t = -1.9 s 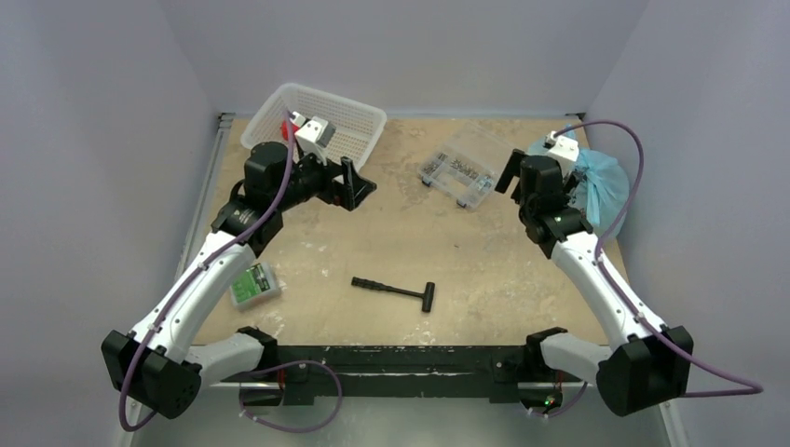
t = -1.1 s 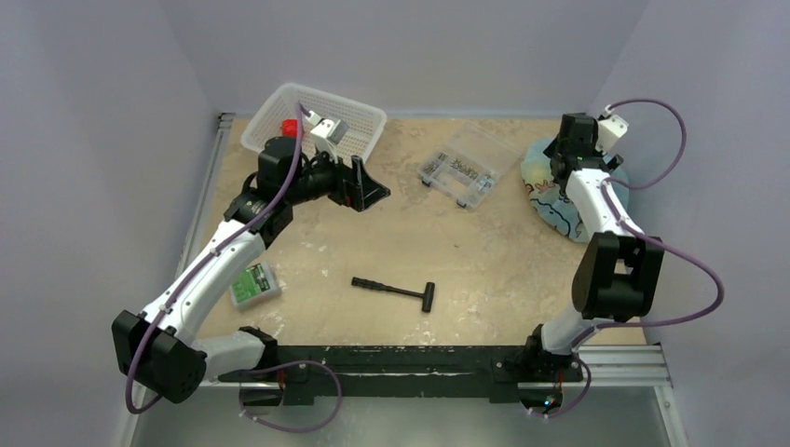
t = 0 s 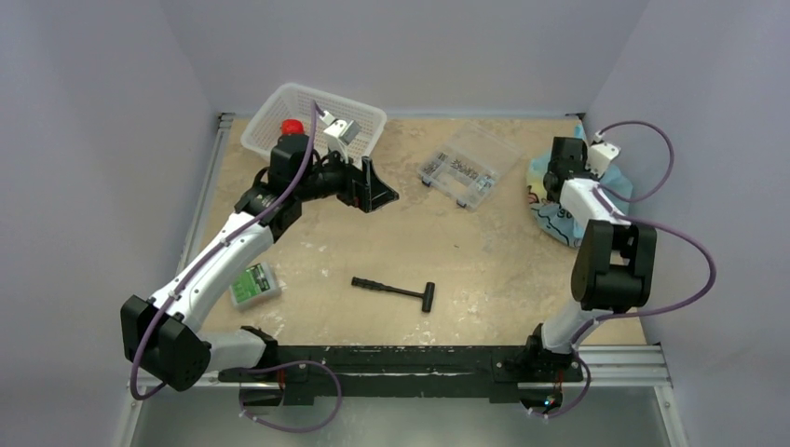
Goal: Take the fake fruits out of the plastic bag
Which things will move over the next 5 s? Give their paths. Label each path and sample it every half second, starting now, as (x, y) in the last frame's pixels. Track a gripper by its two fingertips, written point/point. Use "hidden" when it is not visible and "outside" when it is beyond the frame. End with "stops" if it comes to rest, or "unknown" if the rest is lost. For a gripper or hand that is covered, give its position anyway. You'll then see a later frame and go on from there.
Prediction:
light blue plastic bag: (579, 195) (543, 222) (493, 255) (477, 269) (475, 273) (475, 272) (475, 272) (476, 270) (476, 268) (480, 259) (478, 262)
robot's left gripper: (375, 183)/(398, 195) (382, 188)/(404, 200) (394, 200)/(415, 214) (412, 224)/(431, 243) (434, 258)/(451, 280) (442, 267)/(458, 286) (449, 270)/(450, 271) (451, 267)/(451, 267) (448, 262)/(448, 262) (432, 246)/(432, 246) (423, 229)/(447, 257)
robot's right gripper: (583, 192)/(583, 192) (532, 213)/(532, 213) (473, 262)/(473, 262) (454, 266)/(467, 267) (476, 259)/(489, 263) (466, 271)/(477, 274) (460, 269)/(477, 273) (464, 261)/(479, 266) (485, 254)/(485, 254) (529, 246)/(529, 246) (512, 243)/(512, 243)

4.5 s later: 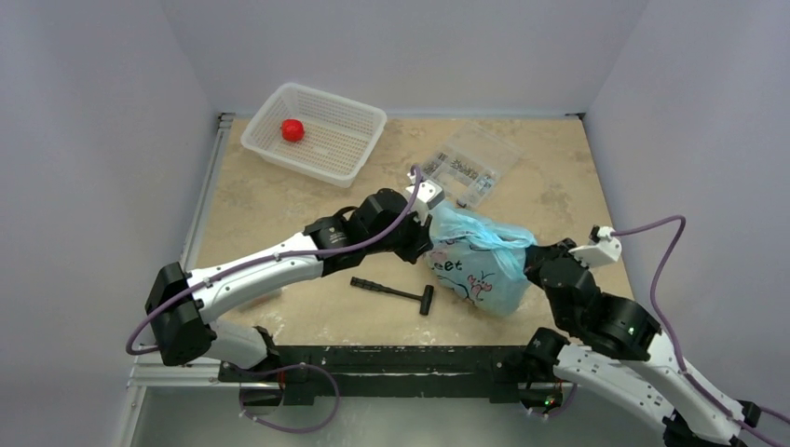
robot's left gripper: (432, 245)/(432, 246) (424, 227)/(448, 255) (447, 224)/(466, 247) (431, 223)/(433, 225) (451, 244)/(452, 245) (456, 250)/(456, 251) (434, 234)/(453, 251) (444, 233)/(463, 272) (472, 266)/(478, 307) (443, 203)/(443, 203) (413, 194)/(413, 194)
robot's right gripper: (529, 246)/(529, 246) (512, 243)/(512, 243) (510, 243)/(510, 243) (544, 252)/(544, 252) (493, 228)/(528, 229) (467, 238)/(507, 225) (488, 223)/(488, 223) (488, 222)/(488, 222) (491, 222)/(491, 222) (504, 226)/(504, 226) (571, 239)/(571, 239)

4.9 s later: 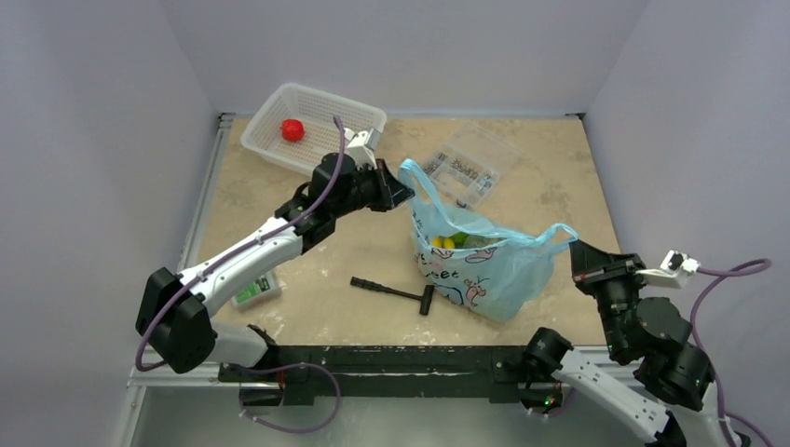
light blue plastic bag: (484, 258) (477, 259) (476, 259) (474, 261) (466, 265) stops
robot's left gripper: (413, 192)/(413, 192) (422, 205)/(422, 205) (424, 206)/(424, 206) (417, 208)/(417, 208) (404, 204)/(404, 204) (397, 197)/(414, 202) (413, 201)/(430, 233) (421, 225)/(426, 258) (422, 242)/(421, 275) (414, 252)/(414, 256) (418, 234)/(418, 234)
robot's right gripper: (572, 238)/(572, 238) (575, 223)/(585, 225) (461, 194)/(483, 193) (445, 244)/(450, 244) (452, 296)/(458, 297) (443, 267)/(468, 268) (458, 267)/(493, 267) (473, 298)/(509, 296) (486, 296)/(487, 296) (491, 286)/(491, 286) (506, 277)/(506, 277)

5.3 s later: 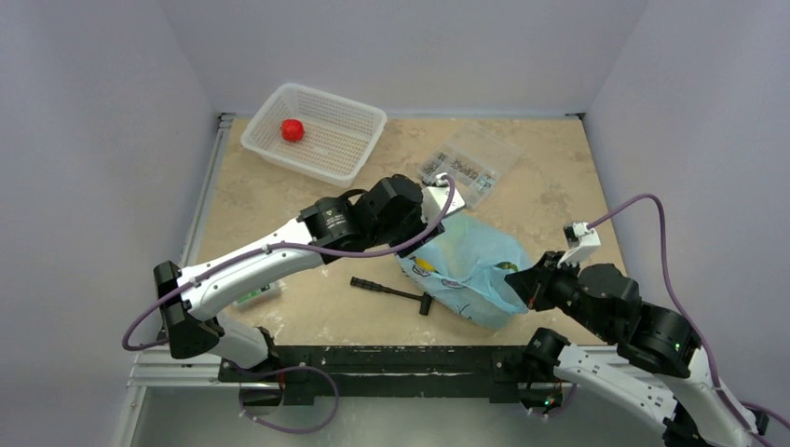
light blue plastic bag: (467, 269) (464, 263) (461, 256) (462, 248) (461, 255) stops
robot's left gripper: (413, 220)/(422, 238) (422, 236)/(427, 265) (409, 208)/(409, 208) (402, 178)/(402, 178) (400, 210)/(400, 210) (394, 204)/(394, 204) (390, 201)/(390, 201) (390, 201)/(390, 201) (392, 202)/(392, 202) (395, 205)/(395, 205) (400, 211)/(400, 211)
robot's right gripper: (507, 276)/(507, 276) (507, 276)/(507, 276) (519, 267)/(519, 267) (555, 231)/(555, 231) (503, 216)/(542, 215) (420, 234)/(420, 234) (438, 234)/(438, 234) (435, 279)/(435, 279) (451, 266)/(459, 268) (456, 272)/(474, 277) (436, 230)/(451, 231)

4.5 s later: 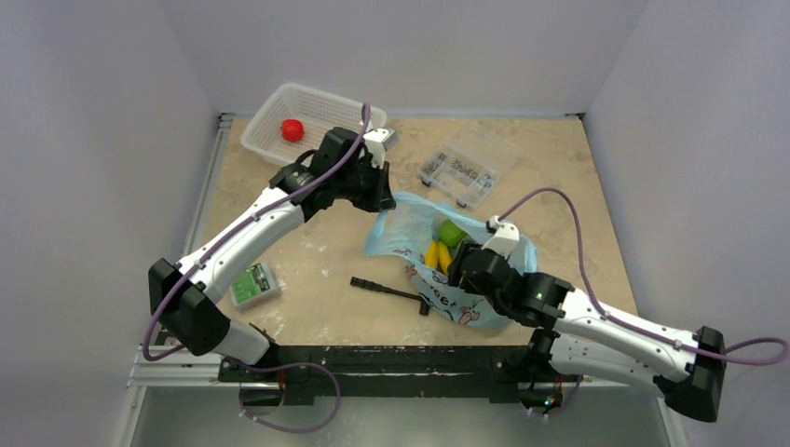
bright green round fruit: (452, 233) hidden hidden hidden hidden hidden (440, 240) (431, 248) hidden hidden (389, 198)
robot's left gripper: (396, 206)/(396, 206) (400, 212)/(400, 212) (399, 214)/(399, 214) (397, 215)/(397, 215) (396, 218)/(396, 218) (401, 217)/(401, 217) (377, 204)/(405, 225) (369, 216)/(400, 244) (403, 238)/(436, 265) (413, 236)/(436, 257) (349, 176)/(375, 187)
robot's right gripper: (449, 266)/(469, 269) (438, 228)/(453, 228) (438, 223)/(463, 221) (435, 229)/(461, 225) (439, 228)/(462, 226) (436, 224)/(460, 222) (433, 230)/(455, 228) (422, 229)/(438, 228) (418, 246)/(427, 247) (420, 239)/(429, 241) (436, 205)/(461, 205)

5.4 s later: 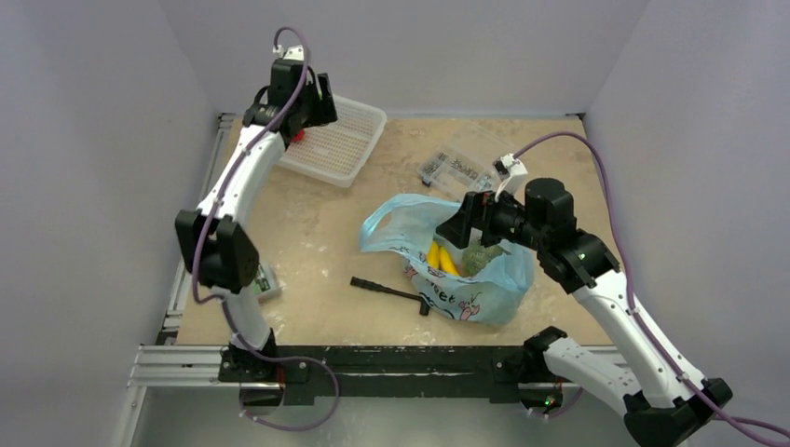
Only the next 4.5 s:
grey-green melon: (481, 258) (481, 258) (481, 258) (481, 258) (480, 257) (478, 257) (470, 257) stops
robot's left gripper: (309, 117)/(333, 112) (322, 152)/(343, 145) (317, 164)/(347, 155) (367, 161)/(393, 166) (434, 249)/(449, 263) (446, 250)/(461, 261) (431, 300)/(435, 304) (435, 280)/(448, 289) (437, 253)/(449, 259) (421, 251)/(438, 259)
robot's right gripper: (439, 228)/(466, 221) (443, 235)/(470, 226) (443, 240)/(470, 232) (463, 241)/(497, 240) (493, 240)/(527, 243) (516, 248)/(557, 256) (508, 273)/(508, 273) (499, 282)/(499, 282) stops

